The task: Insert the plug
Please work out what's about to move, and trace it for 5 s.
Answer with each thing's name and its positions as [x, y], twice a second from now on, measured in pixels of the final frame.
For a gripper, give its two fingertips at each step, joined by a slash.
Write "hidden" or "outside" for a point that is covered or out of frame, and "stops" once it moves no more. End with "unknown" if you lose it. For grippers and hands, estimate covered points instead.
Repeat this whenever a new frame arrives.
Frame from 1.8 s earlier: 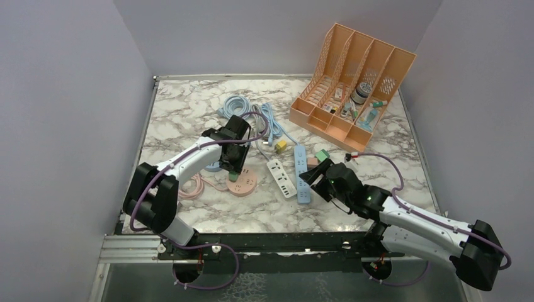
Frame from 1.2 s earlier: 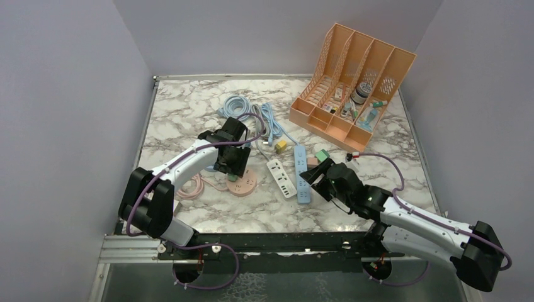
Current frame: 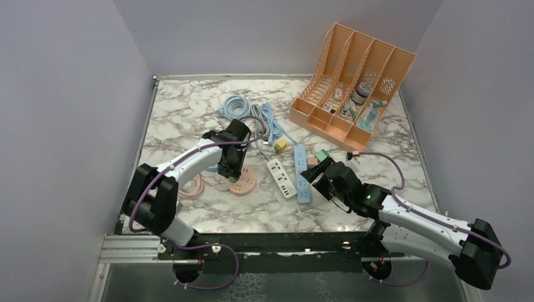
yellow plug: [281, 146] [281, 146] [281, 146] [281, 146] [281, 146] [281, 146] hidden hidden [271, 144] [269, 145] [268, 149]
robot's left gripper: [231, 180]/[236, 181] [232, 176]/[240, 177] [231, 148]/[247, 151] [228, 149]/[243, 152] [227, 146]/[243, 150] [226, 147]/[242, 150] [226, 147]/[242, 150] [228, 148]/[244, 151] [249, 151]/[261, 156] [266, 153]/[271, 158] [268, 154]/[270, 157]
robot's right gripper: [303, 173]/[314, 183] [303, 172]/[315, 182] [307, 165]/[322, 172] [284, 157]/[301, 160] [272, 142]/[287, 147] [282, 141]/[293, 145] [279, 147]/[285, 149] [271, 134]/[277, 135] [266, 139]/[270, 136] [264, 147]/[265, 144] [262, 151]/[262, 147]

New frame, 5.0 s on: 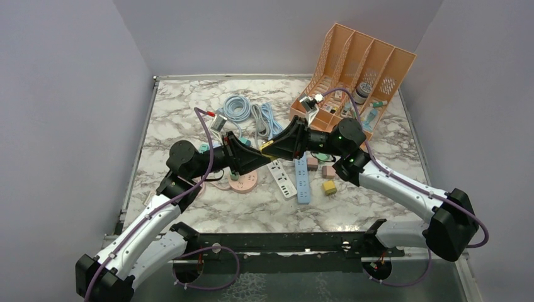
yellow plug: [268, 149] [267, 151] [267, 152] [268, 163] [268, 170] hidden hidden hidden hidden hidden hidden
robot's left gripper: [268, 154]/[270, 157] [268, 153]/[269, 157] [266, 153]/[269, 159] [263, 154]/[269, 164] [268, 169]/[270, 173] [254, 157]/[258, 159] [241, 163]/[246, 163] [247, 173]/[253, 173] stops
robot's right gripper: [262, 151]/[262, 147] [270, 159]/[270, 151] [270, 157]/[270, 152] [271, 170]/[270, 164] [270, 178]/[269, 173] [278, 167]/[287, 154] [298, 170]/[311, 170] [299, 170]/[311, 172] stops

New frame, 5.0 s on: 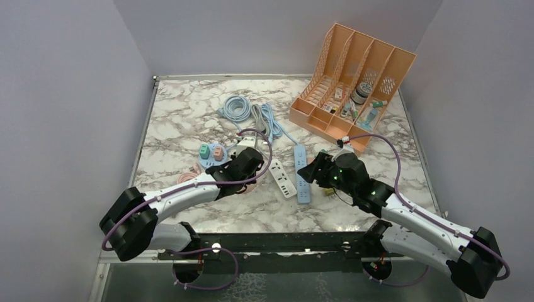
robot's left gripper: [247, 172]/[253, 173] [250, 170]/[255, 170] [252, 170]/[258, 170] [253, 171]/[258, 170] [247, 170]/[259, 170] [256, 159]/[266, 160] [263, 169]/[269, 170] [258, 169]/[264, 170] [250, 174]/[259, 175] [259, 166]/[272, 168] [256, 165]/[272, 168]
robot's right gripper: [299, 171]/[312, 174] [300, 171]/[312, 174] [300, 171]/[313, 175] [301, 172]/[314, 176] [301, 172]/[314, 176] [300, 169]/[313, 172] [310, 173]/[323, 176] [316, 174]/[331, 177] [321, 180]/[340, 184] [322, 186]/[337, 189] [318, 172]/[330, 175]

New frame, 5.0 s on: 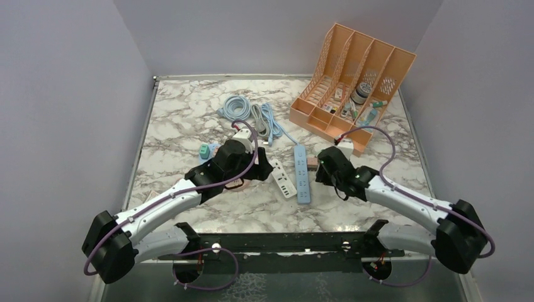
yellow plug: hidden [303, 156] [290, 143] [289, 137] [289, 139] [292, 149] [300, 160] [298, 165] [297, 164] [304, 154] hidden
robot's left gripper: [256, 165]/[272, 168] [265, 156]/[281, 160] [281, 150]/[297, 156] [286, 143]/[292, 144] [282, 141]/[286, 142] [292, 155]/[294, 157] [296, 164]/[296, 166] [294, 166]/[294, 169] [283, 159]/[287, 167] [250, 143]/[265, 150] [242, 142]/[258, 148]
robot's right gripper: [318, 173]/[330, 175] [298, 151]/[307, 153] [285, 144]/[290, 151] [284, 139]/[288, 147] [288, 138]/[301, 144] [303, 153]/[316, 147] [302, 167]/[309, 159] [297, 170]/[299, 166] [298, 165]/[300, 163] [305, 156]/[311, 156] [299, 157]/[306, 157]

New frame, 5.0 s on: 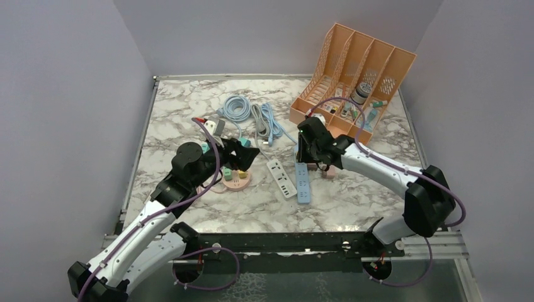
robot's right gripper: [299, 157]/[306, 157] [302, 160]/[309, 160] [299, 159]/[306, 159] [300, 160]/[307, 160] [298, 160]/[305, 160] [298, 161]/[305, 161] [298, 164]/[304, 163] [296, 161]/[305, 160] [298, 155]/[316, 156] [323, 166]/[341, 170] [325, 172]/[337, 175]

